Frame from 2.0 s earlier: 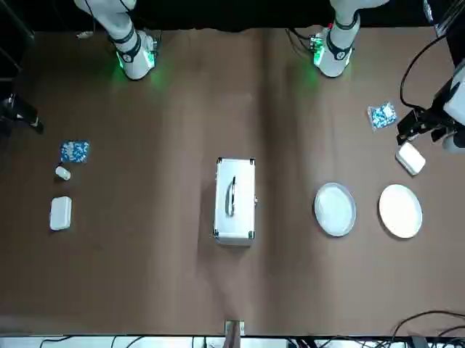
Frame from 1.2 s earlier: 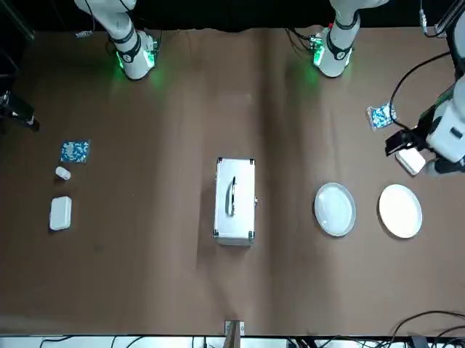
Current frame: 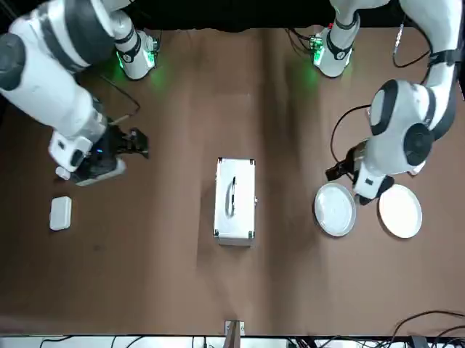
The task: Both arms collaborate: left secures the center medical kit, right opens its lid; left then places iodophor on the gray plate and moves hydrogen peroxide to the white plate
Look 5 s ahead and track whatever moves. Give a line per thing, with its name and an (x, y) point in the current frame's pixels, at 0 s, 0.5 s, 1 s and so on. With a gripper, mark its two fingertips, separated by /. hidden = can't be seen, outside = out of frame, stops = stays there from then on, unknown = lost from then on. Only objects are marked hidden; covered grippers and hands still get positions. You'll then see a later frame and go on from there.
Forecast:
left gripper: (147, 157)/(146, 149) (202, 173)/(202, 164) (226, 186)/(224, 178) (240, 186)/(229, 183) (241, 184)/(228, 184) (241, 184)/(227, 184) (240, 187)/(227, 187) (240, 188)/(227, 188) (240, 189)/(228, 189) (238, 191)/(229, 191) (236, 191)/(231, 191)
right gripper: (326, 173)/(329, 180) (296, 194)/(299, 200) (285, 209)/(290, 217) (278, 222)/(284, 230) (266, 219)/(271, 227) (259, 216)/(264, 224) (257, 212)/(262, 220) stops

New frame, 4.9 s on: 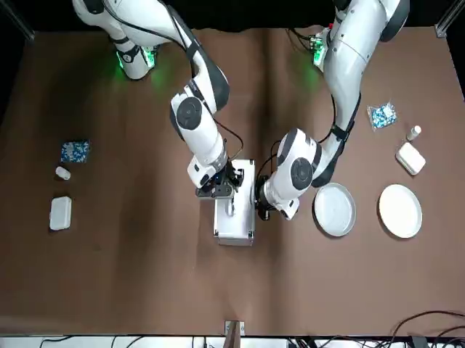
silver medical kit with hinged lid: (235, 202) (235, 202) (234, 201) (234, 201) (233, 201) (232, 199) (229, 197) stops
left gripper: (236, 191)/(231, 191) (235, 191)/(231, 191) (233, 190)/(229, 190) (231, 189)/(227, 189) (229, 188)/(225, 188) (223, 186)/(218, 187) (206, 182)/(204, 185) (197, 181)/(197, 185) (196, 184)/(195, 188) stops

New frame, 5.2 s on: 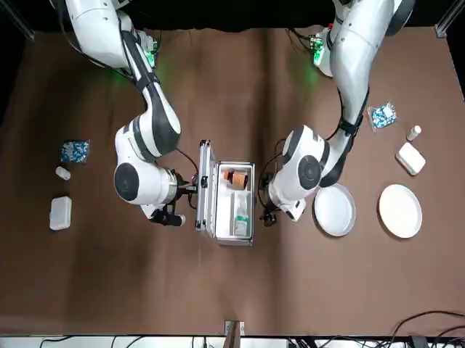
left gripper: (195, 187)/(195, 191) (194, 186)/(194, 191) (194, 184)/(194, 188) (197, 180)/(197, 185) (199, 178)/(199, 183) (193, 181)/(193, 186) (187, 185)/(187, 190) (152, 184)/(152, 190) (90, 172)/(90, 178) (63, 157)/(62, 163) (44, 134)/(42, 140)
right gripper: (262, 217)/(267, 225) (263, 212)/(267, 220) (250, 197)/(252, 204) (238, 184)/(238, 193) (235, 182)/(235, 193) (233, 176)/(232, 192) (231, 169)/(230, 184) (231, 169)/(230, 185) (232, 169)/(230, 185) stops

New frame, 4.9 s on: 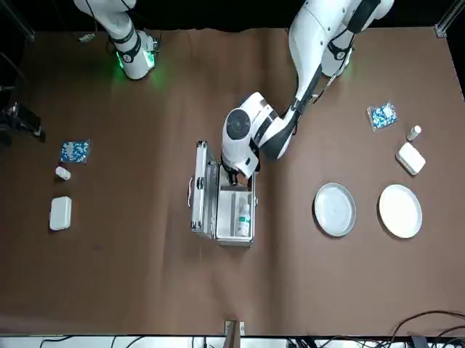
right gripper: (235, 170)/(233, 185) (235, 171)/(234, 185) (237, 172)/(235, 185) (238, 174)/(236, 188) (238, 178)/(237, 193) (238, 182)/(237, 197) (236, 180)/(235, 196) (235, 179)/(233, 195) (234, 178)/(232, 195) (234, 176)/(232, 193) (234, 173)/(233, 189)

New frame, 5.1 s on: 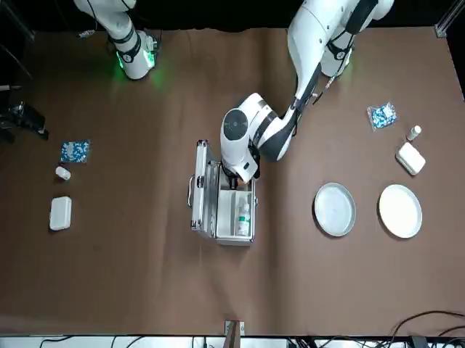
brown iodophor bottle with orange cap: (237, 178) (237, 178) (237, 178) (241, 182) (246, 187) (252, 192) (278, 203) (305, 214) (328, 221) (336, 220) (342, 221)
right gripper: (235, 172)/(233, 189) (235, 172)/(233, 189) (235, 172)/(233, 189) (239, 176)/(237, 193) (243, 181)/(242, 197) (250, 186)/(248, 202) (276, 196)/(275, 213) (302, 207)/(302, 223) (326, 212)/(326, 229) (334, 211)/(333, 227) (340, 212)/(340, 228)

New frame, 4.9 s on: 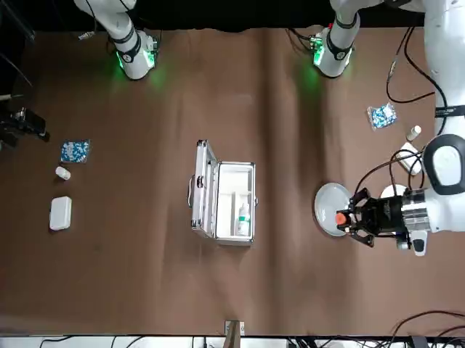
brown iodophor bottle with orange cap: (341, 221) (345, 221) (345, 216) (344, 207) (339, 205) (338, 205) (337, 206) (337, 206) (337, 206) (337, 206) hidden
right gripper: (339, 212)/(339, 228) (342, 212)/(342, 228) (343, 206)/(343, 221) (343, 197)/(342, 212) (339, 195)/(338, 210) (339, 195)/(337, 210) (340, 193)/(341, 215) (344, 193)/(347, 222) (350, 197)/(350, 228) (333, 194)/(328, 225) (315, 192)/(304, 220)

